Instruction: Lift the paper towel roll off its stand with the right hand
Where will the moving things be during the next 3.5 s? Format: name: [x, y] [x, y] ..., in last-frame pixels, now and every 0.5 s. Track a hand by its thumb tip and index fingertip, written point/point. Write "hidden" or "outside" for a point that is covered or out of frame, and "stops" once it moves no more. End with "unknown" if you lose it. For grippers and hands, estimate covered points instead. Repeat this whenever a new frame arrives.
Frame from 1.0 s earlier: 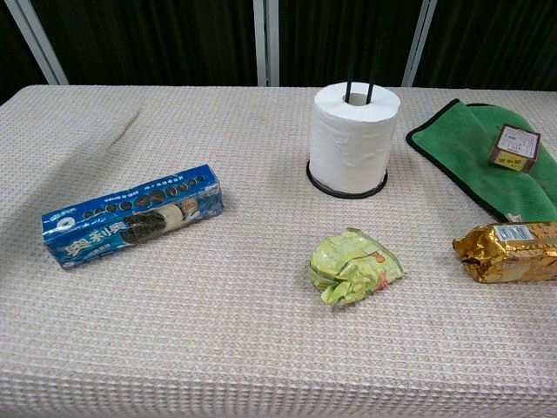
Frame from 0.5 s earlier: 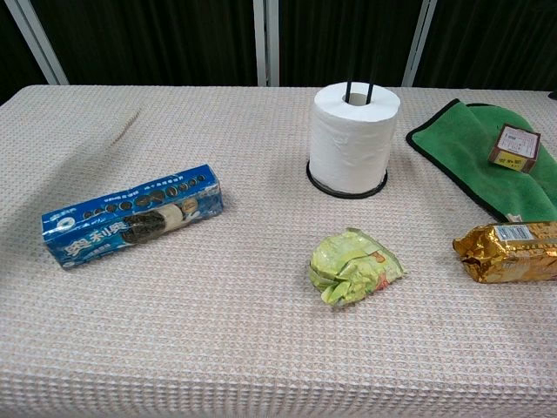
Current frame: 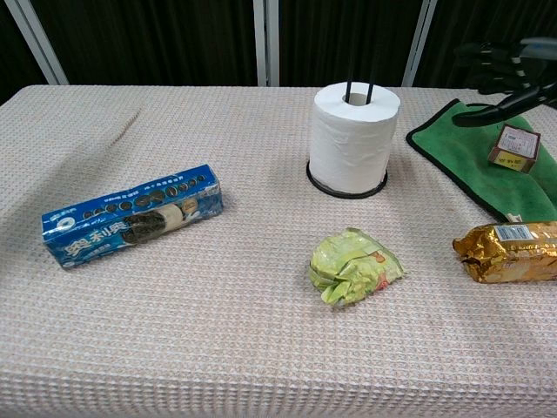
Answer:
white paper towel roll: [353, 138] [353, 138] [353, 137] [348, 69] hidden hidden [484, 100] [456, 151]
black wire roll stand: [352, 131] [352, 131] [352, 131] [336, 126] [320, 124] stops
right robot hand: [453, 120]/[456, 51] [386, 137]/[389, 79] [363, 132]/[368, 84] [360, 55]/[371, 17] outside outside [514, 94]/[500, 25] [494, 153]/[477, 71]

